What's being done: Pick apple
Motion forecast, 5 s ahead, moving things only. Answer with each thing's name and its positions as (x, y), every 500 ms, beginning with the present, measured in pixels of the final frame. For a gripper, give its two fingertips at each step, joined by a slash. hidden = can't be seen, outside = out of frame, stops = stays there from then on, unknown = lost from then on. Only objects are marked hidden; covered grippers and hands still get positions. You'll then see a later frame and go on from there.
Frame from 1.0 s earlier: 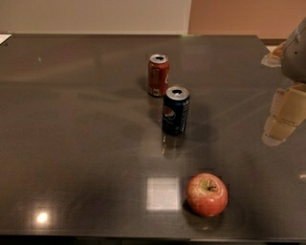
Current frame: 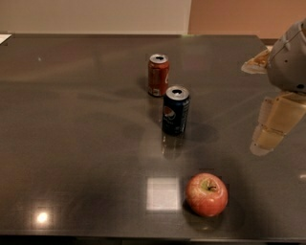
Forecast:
red apple: (207, 195) (207, 195) (207, 195) (207, 195) (207, 195) (207, 195) (207, 195) (207, 195) (207, 195) (207, 194) (209, 186)
robot gripper: (242, 69)/(255, 152) (224, 79)/(249, 168) (209, 89)/(246, 187) (199, 106)/(242, 207) (189, 124)/(238, 227) (188, 135)/(236, 235) (188, 144)/(238, 241) (187, 152)/(234, 243) (186, 162)/(226, 240) (190, 169)/(216, 227) (193, 164)/(214, 213)

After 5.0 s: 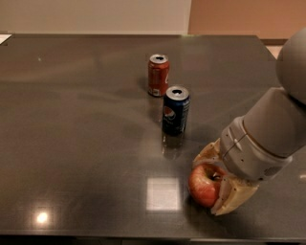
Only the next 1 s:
red apple: (209, 186) (216, 158) (226, 129)
robot gripper: (193, 164)/(214, 213) (202, 135)/(220, 184) (212, 107)/(230, 155)

